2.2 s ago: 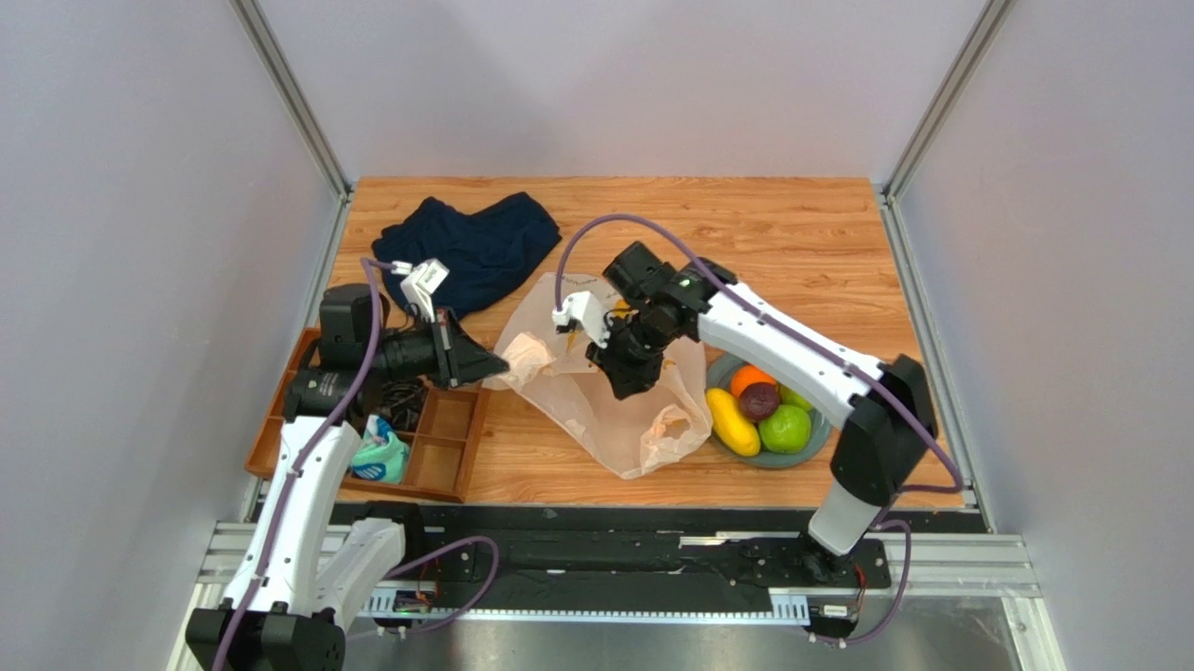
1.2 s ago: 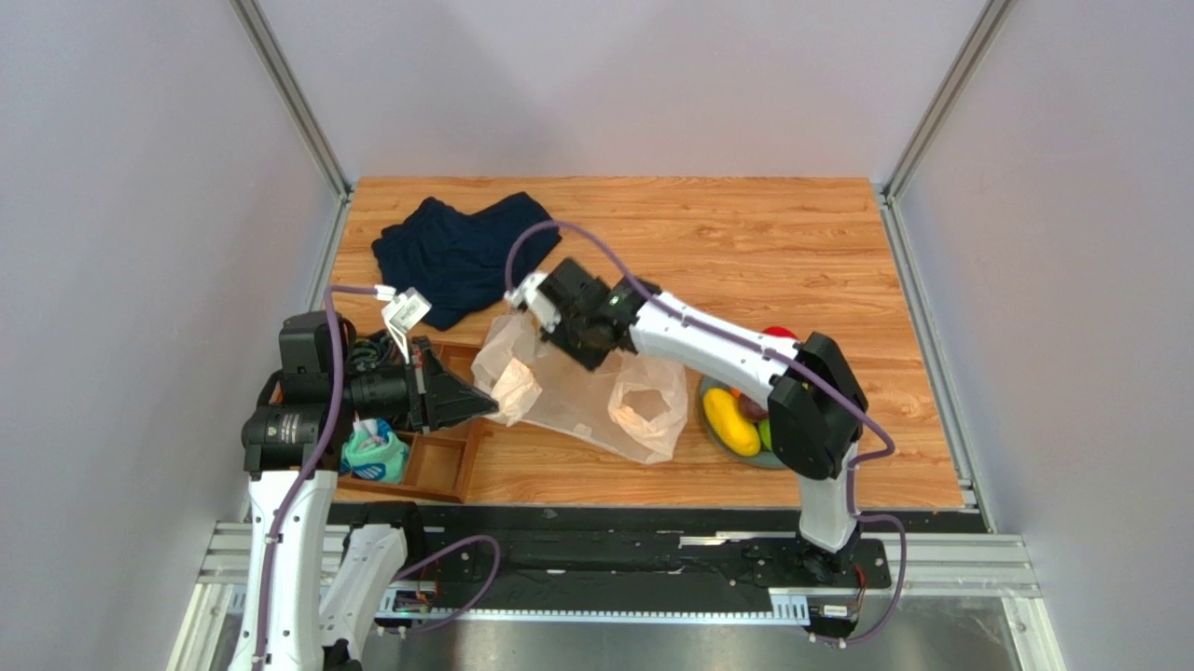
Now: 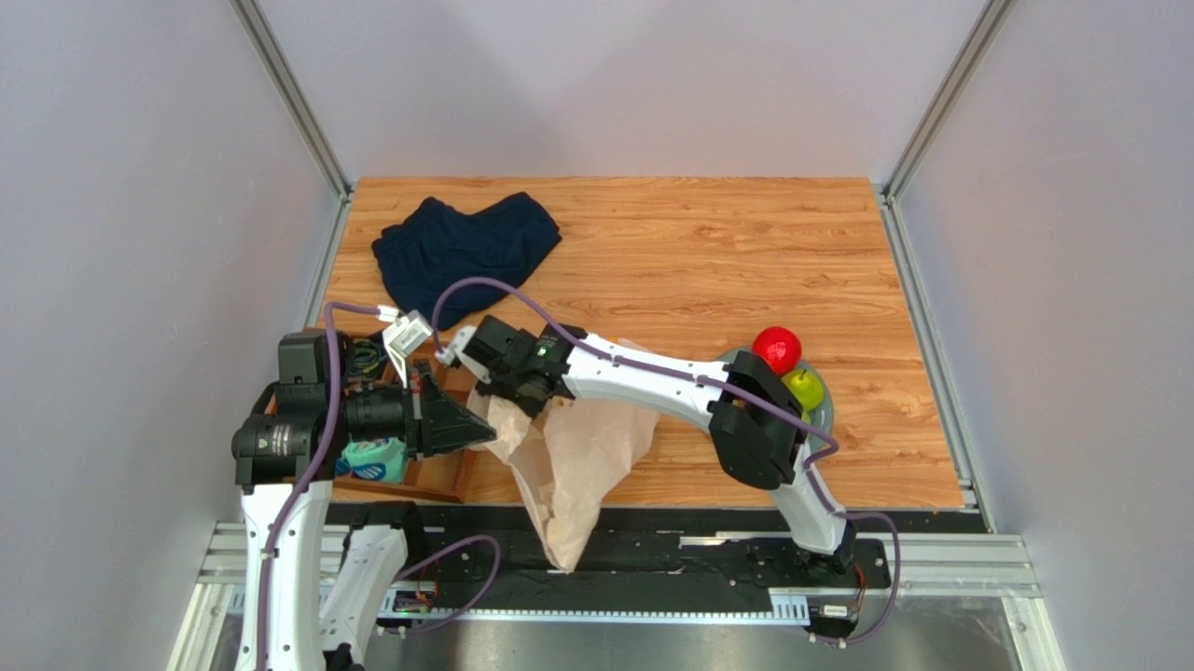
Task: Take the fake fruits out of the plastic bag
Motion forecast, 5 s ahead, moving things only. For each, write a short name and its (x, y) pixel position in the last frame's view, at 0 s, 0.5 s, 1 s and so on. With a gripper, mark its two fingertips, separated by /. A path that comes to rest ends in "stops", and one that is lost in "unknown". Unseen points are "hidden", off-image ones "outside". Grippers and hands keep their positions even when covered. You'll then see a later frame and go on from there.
translucent plastic bag with banana print: (565, 442) (556, 415) (553, 408) (554, 414) (565, 420) (581, 411) (580, 406) (569, 403) (534, 374) (542, 380) (569, 368)
green grape bunch: hidden hidden hidden (528, 397) (544, 389) (552, 388) (551, 389) (547, 388) (533, 393) (533, 396) (543, 367)
robot's left gripper: (496, 430)/(496, 430) (495, 440)/(495, 440) (496, 443)/(496, 443) (497, 453)/(497, 453) (494, 412)/(494, 412) (491, 399)/(491, 399) (494, 383)/(494, 383) (488, 402)/(488, 402) (490, 437)/(490, 437) (493, 435)/(493, 435) (481, 353)/(481, 353)
robot's right gripper: (528, 404)/(533, 394) (524, 400)/(541, 371) (522, 402)/(536, 374) (534, 392)/(534, 392) (554, 370)/(554, 370) (599, 331)/(608, 314) (575, 374)/(576, 366) (536, 398)/(567, 368) (509, 407)/(543, 379) (523, 386)/(524, 385) (543, 368)/(543, 366)

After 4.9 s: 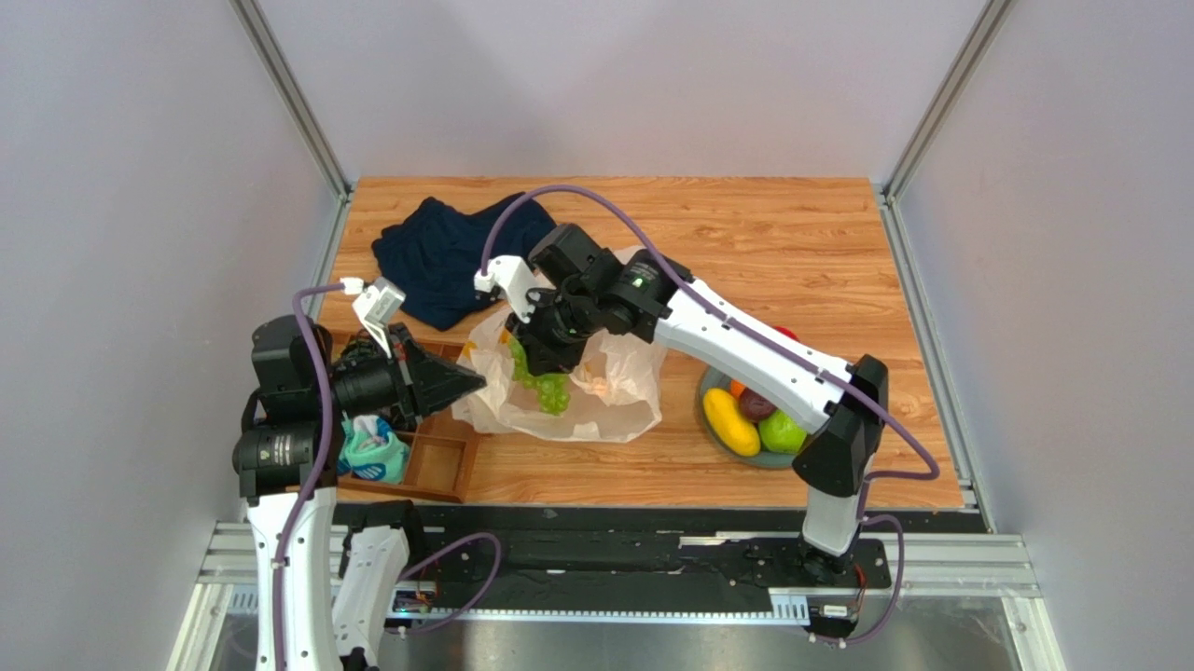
translucent plastic bag with banana print: (565, 367) (582, 369) (582, 358) (557, 335) (555, 337) (552, 343) (552, 343) (552, 343) (549, 342) stops
green grape bunch: (541, 376) (548, 336) (560, 187) (714, 289) (787, 353) (796, 370) (785, 372) (767, 370) (713, 359) (664, 365) (664, 365)
robot's left gripper: (484, 376)/(484, 376) (477, 292)/(477, 292) (476, 278)/(476, 278) (450, 247)/(450, 247) (449, 260)/(449, 260) (445, 270)/(445, 270) (446, 272)/(446, 272) (447, 272)/(447, 272) (448, 269)/(448, 269) (453, 263)/(453, 263) (457, 263)/(457, 263)
robot's right gripper: (534, 368)/(535, 367) (552, 343)/(552, 342) (559, 174)/(560, 173) (744, 316)/(745, 314) (780, 337)/(780, 335) (781, 351)/(782, 349) (777, 362)/(779, 356) (776, 367)/(780, 359) (775, 366)/(781, 352) (763, 338)/(774, 320) (750, 328)/(759, 321)

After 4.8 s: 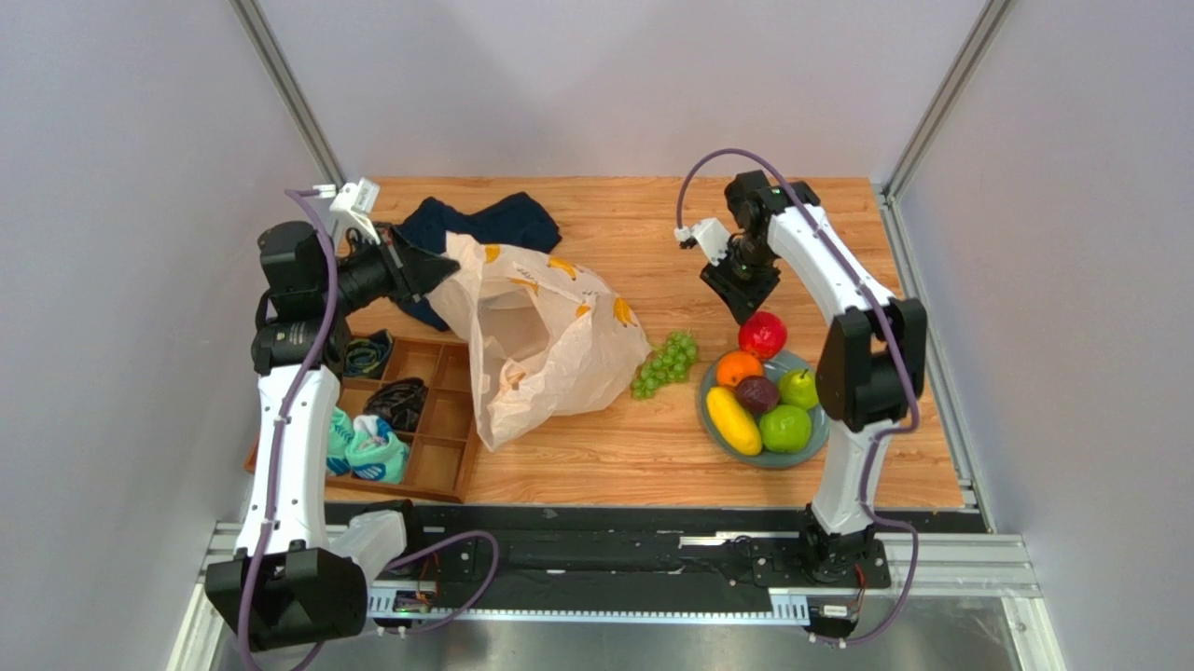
green grape bunch: (664, 365) (664, 365) (664, 365) (664, 365) (677, 340) (733, 341) (772, 360) (780, 366) (782, 363) (787, 372) (792, 375)
red apple: (763, 335) (782, 348) stops
robot's left gripper: (456, 262)/(456, 262) (457, 259)/(457, 259) (455, 254)/(455, 254) (441, 252)/(441, 252) stops
robot's right gripper: (744, 322)/(753, 312) (753, 347)/(762, 341) (721, 322)/(742, 305) (682, 355)/(701, 339) (687, 339)/(688, 338) (739, 313)/(740, 313) (791, 337)/(792, 336) (796, 342)/(796, 342) (795, 357)/(796, 355) (790, 366)/(803, 354) (787, 371)/(801, 357)

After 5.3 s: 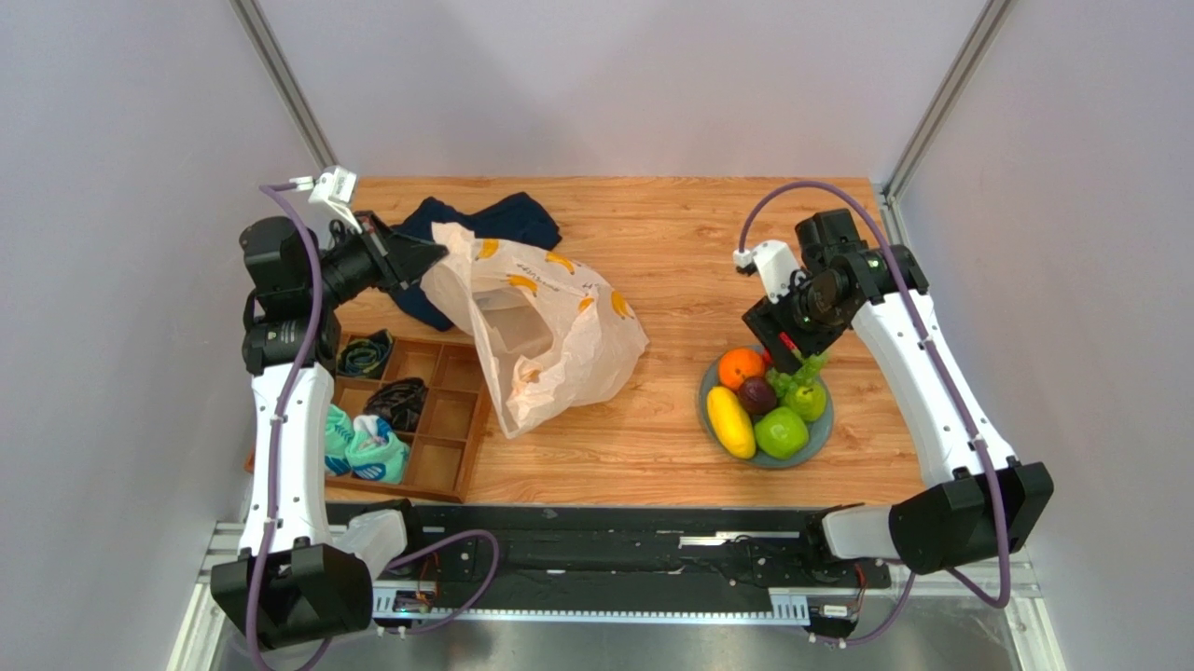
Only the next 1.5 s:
translucent plastic bag with banana print: (539, 326) (539, 324) (517, 350) (517, 350)
robot's left gripper: (444, 247)/(444, 247) (428, 235)/(455, 235) (394, 203)/(440, 215) (429, 284)/(470, 306)
robot's right gripper: (778, 369)/(810, 340) (793, 283)/(857, 263) (797, 294)/(861, 283) (792, 303)/(855, 291)

